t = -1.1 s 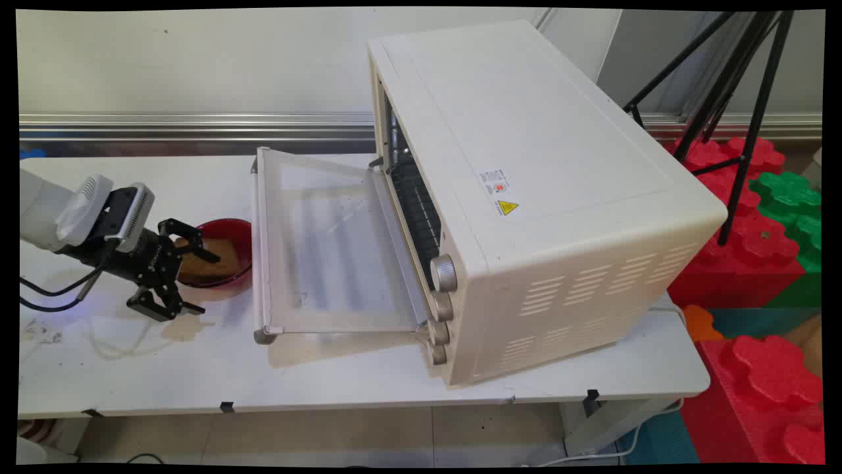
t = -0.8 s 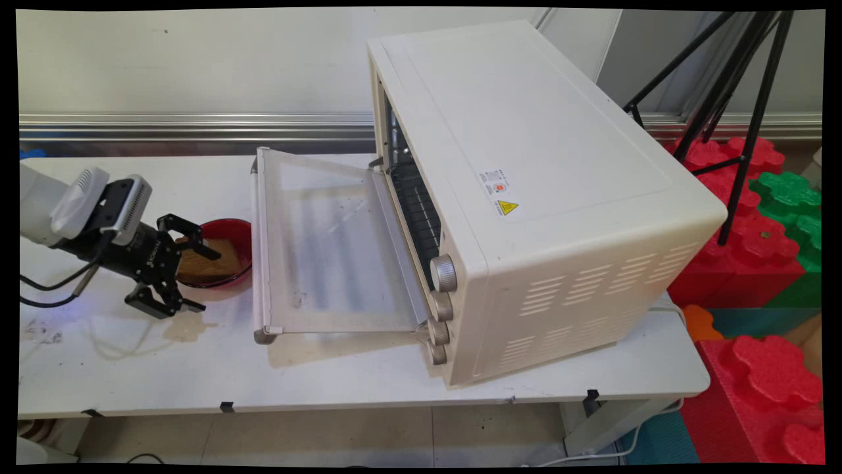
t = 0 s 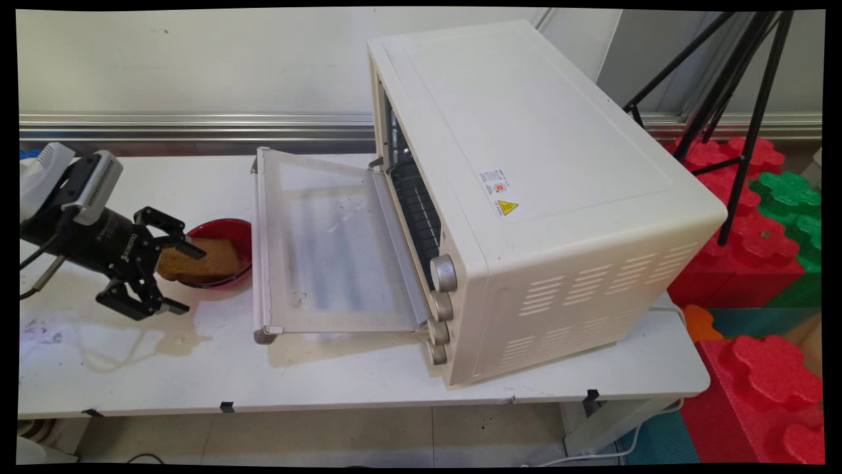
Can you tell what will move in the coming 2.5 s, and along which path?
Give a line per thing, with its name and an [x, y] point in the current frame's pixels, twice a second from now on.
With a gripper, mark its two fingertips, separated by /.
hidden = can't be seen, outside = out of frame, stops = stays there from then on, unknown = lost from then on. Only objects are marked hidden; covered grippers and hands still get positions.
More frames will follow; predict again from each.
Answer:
black robot gripper: [205, 255]/[188, 309] [210, 265]/[197, 315] [226, 287]/[224, 294] [242, 283]/[239, 289] [263, 276]/[261, 283] [272, 255]/[269, 261]

